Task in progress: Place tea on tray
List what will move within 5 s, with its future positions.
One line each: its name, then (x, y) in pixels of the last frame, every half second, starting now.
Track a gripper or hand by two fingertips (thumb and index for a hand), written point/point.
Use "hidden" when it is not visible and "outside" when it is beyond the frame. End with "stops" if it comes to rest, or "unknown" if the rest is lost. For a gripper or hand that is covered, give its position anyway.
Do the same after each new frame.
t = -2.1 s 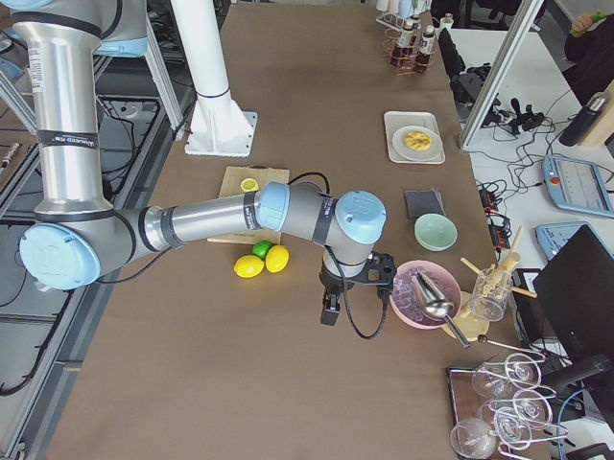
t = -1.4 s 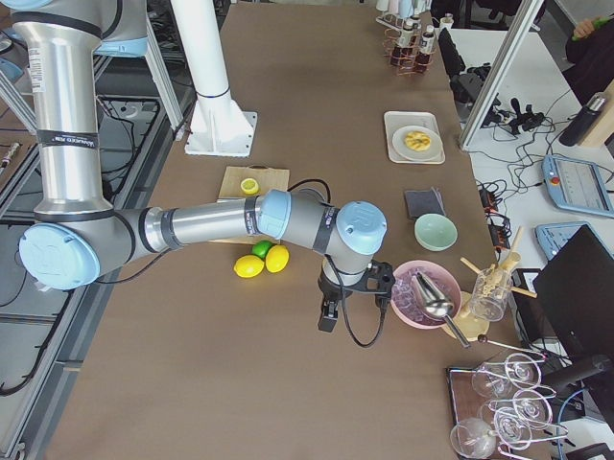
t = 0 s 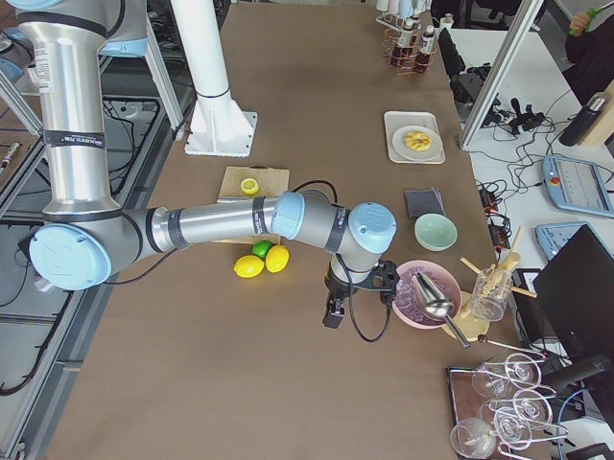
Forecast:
robot's left gripper: outside/(363, 3) outside/(364, 2) outside/(364, 2) outside/(365, 2) outside/(370, 7) (390, 6)/(381, 16) (399, 5)/(393, 17) (405, 12)/(403, 23) (404, 21)/(402, 31) stops

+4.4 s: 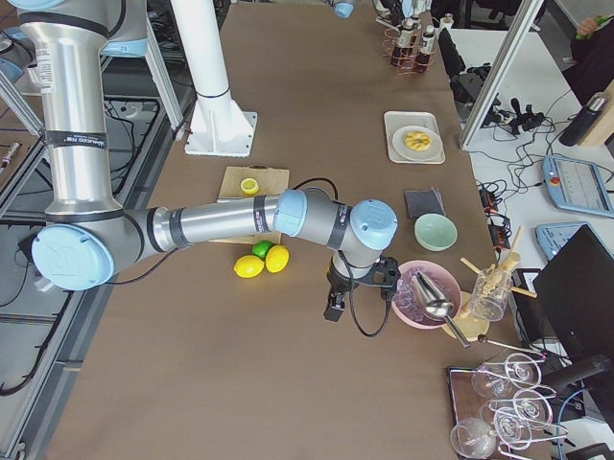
tea bottle with white cap: (402, 45) (402, 45) (402, 45) (402, 45) (402, 45) (404, 38) (404, 33) (404, 31) (403, 29) (389, 58) (373, 86)
robot's left gripper: (404, 22)/(402, 32) (406, 19)/(404, 29) (409, 20)/(408, 28) (410, 20)/(409, 28) (410, 23)/(410, 27) (414, 16)/(414, 19) (415, 5)/(415, 8) outside outside/(413, 1) (401, 28)/(402, 32) (378, 63)/(379, 67)

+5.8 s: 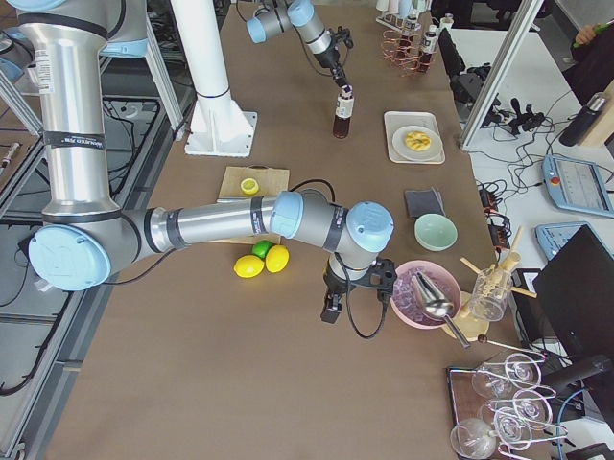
human hand: (594, 28)/(591, 34) (599, 28)/(595, 34) (591, 32)/(588, 38) (586, 35)/(583, 41) (599, 27)/(596, 33) (609, 21)/(605, 27) (595, 29)/(592, 35) (579, 38)/(577, 44) (579, 40)/(576, 46) (580, 40)/(577, 47) (593, 31)/(587, 39)
robot's left gripper: (347, 88)/(347, 93) (341, 92)/(342, 97) (340, 90)/(341, 97) (338, 83)/(339, 96) (344, 68)/(344, 81) (369, 34)/(368, 49) (371, 2)/(370, 19) outside outside stops
robot's right gripper: (330, 282)/(325, 316) (331, 282)/(326, 315) (333, 281)/(328, 314) (336, 275)/(332, 309) (350, 254)/(348, 287) (374, 214)/(372, 243) (374, 152)/(373, 175) (357, 116)/(356, 136) (342, 100)/(339, 118) (329, 90)/(326, 106) (328, 84)/(325, 99)

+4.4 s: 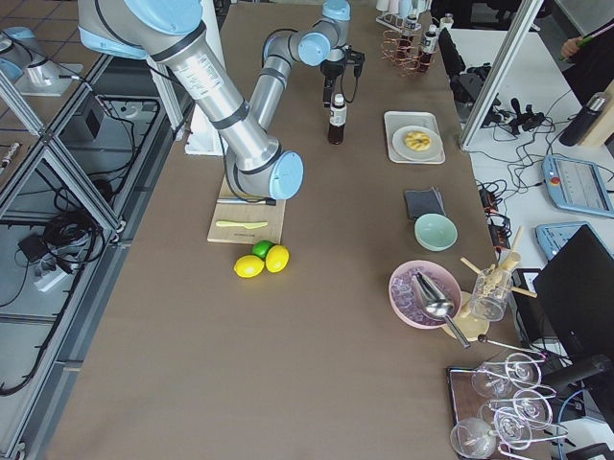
tea bottle with white cap: (337, 121) (337, 121) (337, 121) (337, 121) (337, 121) (337, 121) (337, 120) (344, 114) (361, 100) (378, 94) (396, 98)
human hand: (579, 41)/(576, 48) (592, 32)/(586, 40) (596, 30)/(589, 38) (587, 36)/(582, 43) (579, 42)/(576, 47) (592, 34)/(587, 41) (599, 29)/(592, 37) (595, 34)/(587, 42) (583, 45)/(577, 53) (573, 54)/(569, 61) (567, 59)/(563, 65)
robot's right gripper: (330, 90)/(327, 107) (328, 84)/(324, 100) (337, 90)/(336, 105) (340, 94)/(339, 109) (338, 91)/(337, 105) (340, 93)/(340, 106) (338, 96)/(337, 105) (338, 95)/(337, 100) (353, 75)/(353, 80) (384, 69)/(383, 74) (404, 72)/(404, 77)

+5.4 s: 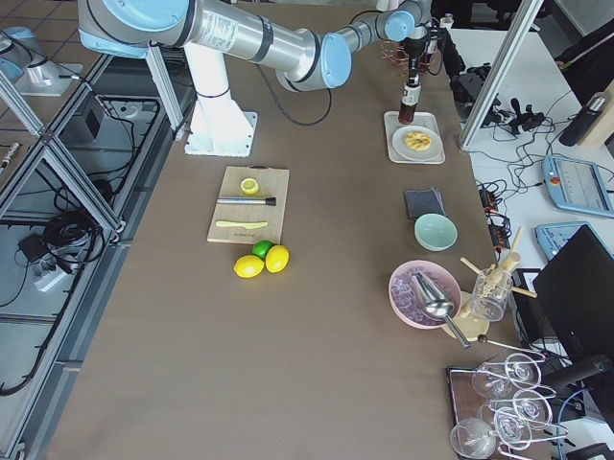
human hand: (562, 63)/(559, 68) outside outside outside outside outside outside outside outside outside (593, 15)/(589, 21)
robot's right gripper: (411, 78)/(411, 83) (415, 82)/(415, 87) (412, 82)/(412, 87) (411, 81)/(412, 86) (412, 76)/(413, 87) (413, 69)/(414, 84) (408, 52)/(408, 68) (387, 55)/(387, 68) (369, 113)/(372, 125) (354, 175)/(359, 194) (344, 242)/(346, 271)

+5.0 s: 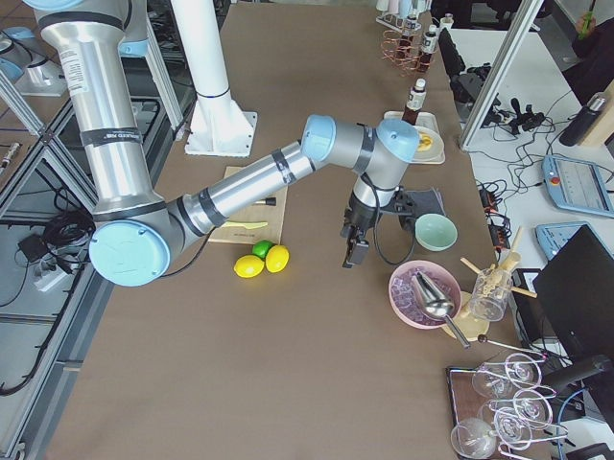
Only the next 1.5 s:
human hand: (592, 15)/(588, 21) (603, 10)/(599, 16) stops
robot's right gripper: (343, 238)/(346, 266) (347, 289)/(347, 322) (347, 295)/(345, 330) (347, 293)/(346, 327)

